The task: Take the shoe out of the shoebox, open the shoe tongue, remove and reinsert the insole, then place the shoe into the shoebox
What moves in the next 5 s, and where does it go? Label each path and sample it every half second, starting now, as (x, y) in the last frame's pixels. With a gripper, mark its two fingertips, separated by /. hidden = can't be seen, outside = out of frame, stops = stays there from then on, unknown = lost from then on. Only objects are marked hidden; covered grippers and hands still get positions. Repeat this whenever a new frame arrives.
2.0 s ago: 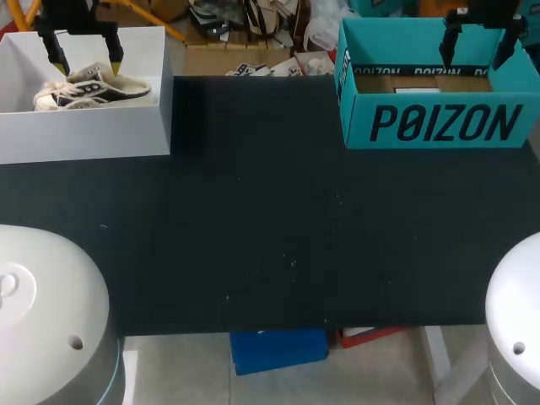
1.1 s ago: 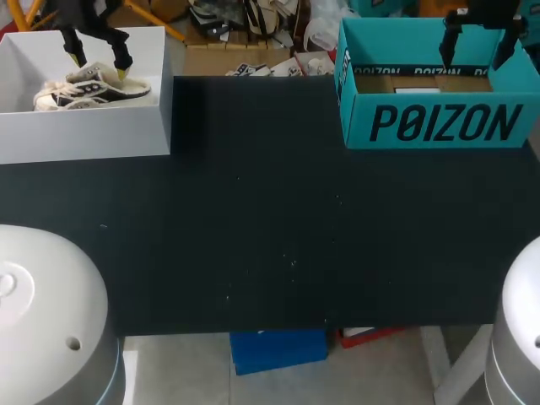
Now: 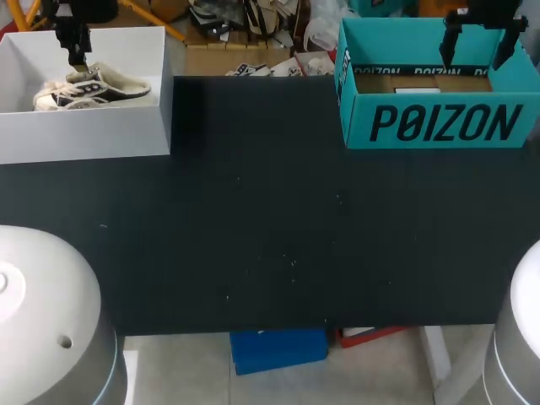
black and white canvas shoe: (86, 117) (86, 117) (86, 117) (86, 117) (86, 117) (86, 117) (86, 117) (81, 106) (73, 69) (133, 85) (194, 100)
robot's left gripper: (87, 52)/(85, 70) (85, 53)/(77, 72) (88, 72)/(81, 88) (78, 90)/(72, 105) (82, 100)/(78, 112) (94, 109)/(90, 119) (95, 121)/(94, 122) (91, 103)/(91, 104) (83, 53)/(83, 54) (142, 28)/(142, 29) (218, 60)/(218, 60)

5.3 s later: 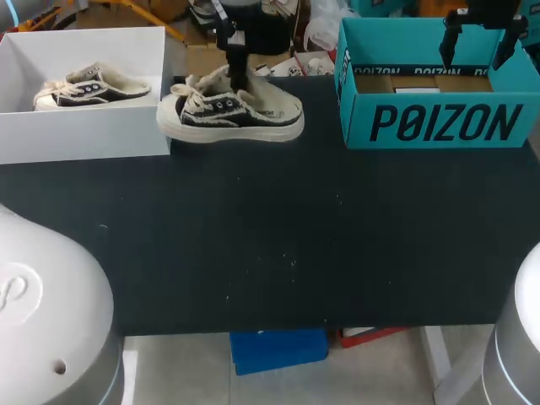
black and white canvas shoe: (230, 110) (240, 142) (250, 174) (258, 200) stops
robot's left gripper: (243, 97)/(243, 97) (263, 149)/(263, 149) (268, 180)/(268, 181) (273, 169)/(271, 180) (257, 129)/(248, 155) (231, 130)/(219, 161) (236, 133)/(225, 165) (205, 157)/(199, 193) (196, 163)/(190, 199) stops
robot's right gripper: (448, 69)/(490, 68) (448, 69)/(490, 68) (448, 69)/(490, 68) (448, 69)/(490, 68) (448, 69)/(490, 68) (448, 69)/(490, 68) (448, 69)/(490, 68) (448, 69)/(490, 68) (447, 69)/(490, 68) (440, 90)/(476, 73) (411, 125)/(431, 95)

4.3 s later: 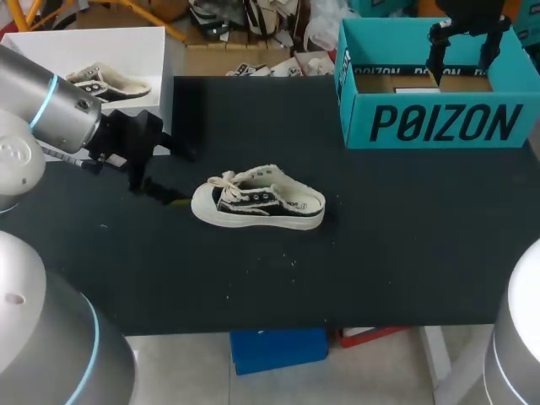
robot's right gripper: (437, 82)/(478, 72) (419, 109)/(446, 85) (419, 131)/(426, 96) (381, 162)/(371, 124) (365, 181)/(351, 140) (359, 191)/(352, 151) (330, 208)/(331, 170) (313, 219)/(317, 183) (311, 218)/(316, 184) (306, 220)/(311, 188) (301, 223)/(307, 191)

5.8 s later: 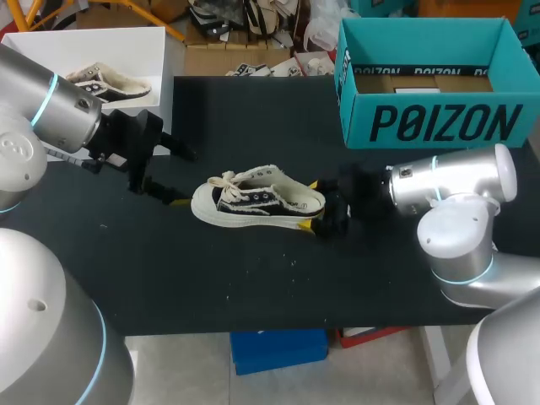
robot's left gripper: (196, 163)/(190, 199) (214, 161)/(219, 193) (215, 158)/(225, 188) (226, 165)/(252, 182) (228, 168)/(264, 171) (235, 170)/(278, 173) (244, 172)/(284, 183) (246, 175)/(283, 190) (242, 187)/(273, 200) (255, 186)/(261, 189) (260, 181)/(261, 181)

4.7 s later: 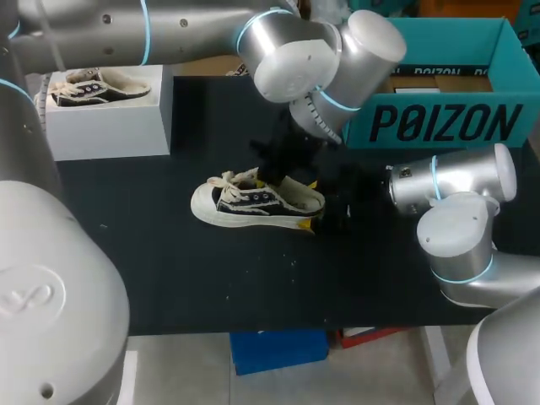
robot's left gripper: (259, 188)/(260, 188) (259, 174)/(260, 174) (247, 169)/(248, 169) (231, 170)/(232, 170) (224, 169)/(225, 169) (216, 175)/(217, 175) (207, 185)/(208, 185) (185, 187)/(213, 184) (172, 193)/(213, 189) (181, 181)/(223, 179) (210, 154)/(241, 159)

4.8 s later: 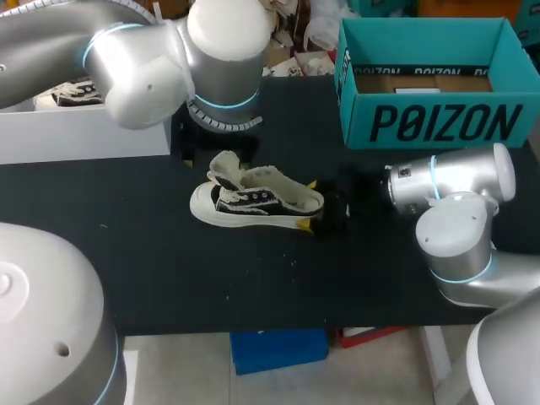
robot's left gripper: (193, 162)/(237, 165) (237, 155)/(248, 158) (259, 149)/(259, 149) (274, 145)/(274, 145) (276, 149)/(276, 149) (273, 160)/(273, 160) (269, 175)/(269, 175) (270, 177)/(270, 177) (267, 184)/(267, 184) (268, 195)/(268, 195) (271, 206)/(271, 206)

